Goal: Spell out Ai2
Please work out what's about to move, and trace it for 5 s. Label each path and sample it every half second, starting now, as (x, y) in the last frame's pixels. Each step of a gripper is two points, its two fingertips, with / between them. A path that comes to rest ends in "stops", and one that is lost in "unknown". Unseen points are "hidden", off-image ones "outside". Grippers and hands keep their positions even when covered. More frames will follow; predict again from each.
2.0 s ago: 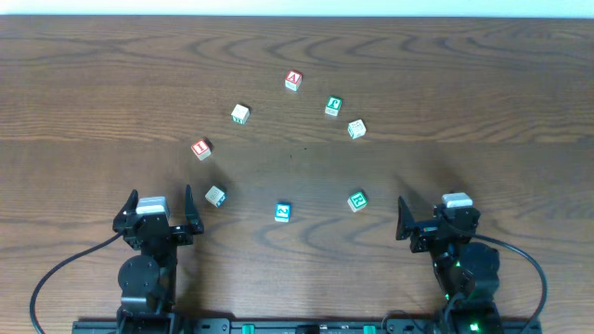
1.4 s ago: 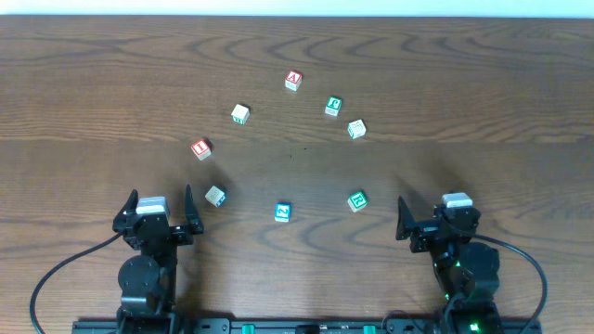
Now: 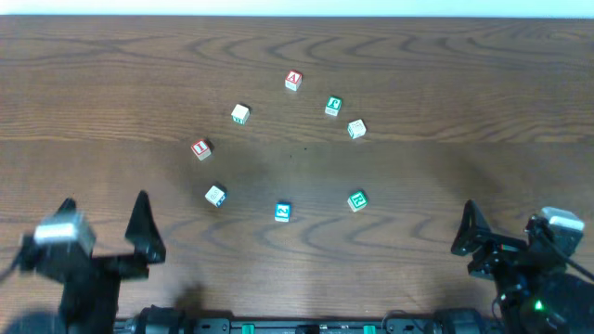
left gripper: (71, 198)/(143, 190) (130, 173)/(193, 167) (150, 148)/(206, 145) (170, 157)/(223, 159) (193, 160)/(242, 168) (225, 140)/(268, 149) (246, 100)/(286, 108) (261, 82)/(299, 89) (274, 71)/(311, 79) (277, 72)/(314, 80) (278, 75)/(315, 84)
right gripper: (470, 199)/(536, 213) (427, 230)/(486, 243) (406, 174)/(457, 186) (405, 176)/(456, 186) (404, 178)/(455, 186) (405, 179)/(456, 186) stops

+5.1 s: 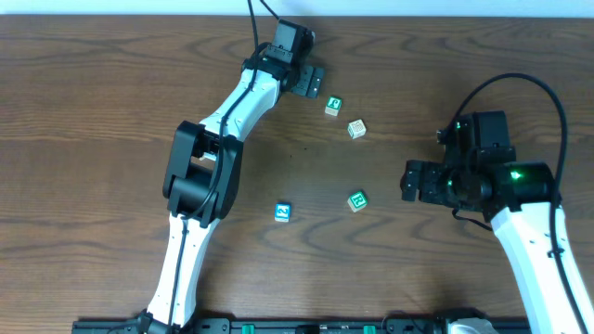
left gripper: (278, 76)/(315, 85) (280, 76)/(311, 84) (282, 78)/(307, 84) (284, 79)/(304, 84) (284, 84)/(300, 88) (280, 95)/(297, 98) (281, 122)/(298, 126) (274, 150)/(291, 154) (269, 149)/(286, 152) stops
right gripper: (407, 182)/(459, 186) (407, 182)/(459, 186) (407, 182)/(459, 186) (407, 182)/(459, 186) (408, 183)/(459, 186) (408, 185)/(459, 188) (405, 195)/(451, 200) stops

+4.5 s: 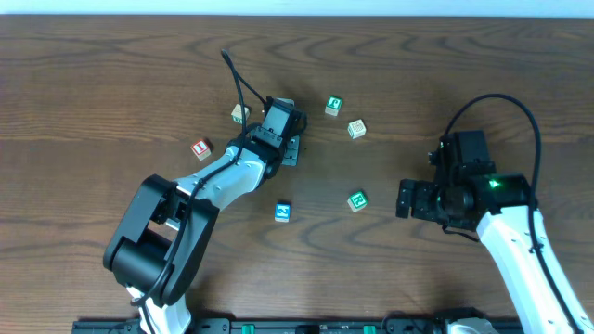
left gripper: (269, 148)/(286, 149) (268, 147)/(287, 149) (256, 149)/(281, 152) (208, 161)/(245, 163) (194, 167)/(228, 147) (189, 160)/(219, 140) (190, 158)/(217, 141) (194, 154)/(210, 145) (196, 153)/(211, 145) (212, 153)/(228, 149) (271, 161)/(288, 165)

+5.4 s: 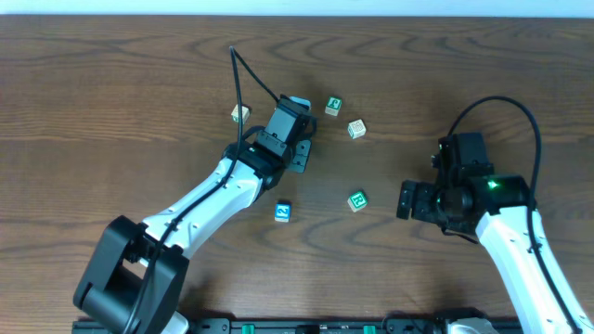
left gripper: (282, 157)/(299, 161) (285, 154)/(302, 160) (287, 153)/(303, 158) (285, 150)/(306, 157) (253, 145)/(286, 155) (174, 138)/(221, 138) (137, 133)/(189, 125) (141, 129)/(192, 123) stops
right gripper: (403, 199)/(448, 205) (403, 202)/(448, 207) (403, 202)/(447, 207) (403, 202)/(447, 207) (381, 207)/(423, 212) (327, 179)/(365, 181) (293, 153)/(328, 158) (286, 145)/(317, 157) (286, 145)/(312, 157) (287, 147)/(308, 157) (287, 150)/(303, 157)

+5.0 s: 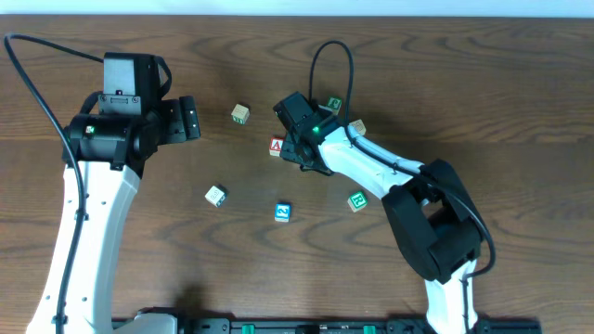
left gripper: (141, 128)/(193, 122) (141, 128)/(193, 122) (141, 128)/(193, 122) (141, 128)/(193, 122) (141, 128)/(193, 122) (141, 128)/(193, 122) (142, 127)/(194, 120) (152, 129)/(204, 126) (210, 140)/(253, 145) (262, 154)/(294, 165) (266, 148)/(287, 153)
right gripper: (287, 150)/(303, 157) (292, 149)/(309, 151) (296, 143)/(313, 143) (297, 137)/(314, 136) (297, 141)/(315, 140) (296, 143)/(315, 142) (294, 142)/(318, 142) (316, 122)/(344, 126) (385, 109)/(420, 122) (432, 121)/(472, 141) (435, 124)/(476, 145)

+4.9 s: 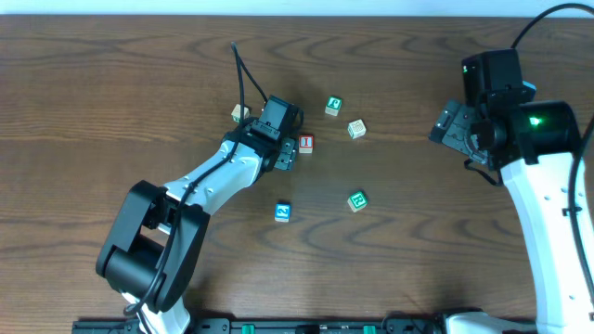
left gripper: (265, 148)/(288, 154) (269, 146)/(286, 149) (264, 145)/(280, 147) (266, 145)/(283, 146) (269, 144)/(286, 145) (268, 144)/(288, 146) (254, 142)/(273, 144) (257, 145)/(269, 148) (263, 144)/(273, 146) (265, 144)/(276, 146) (269, 144)/(279, 146)

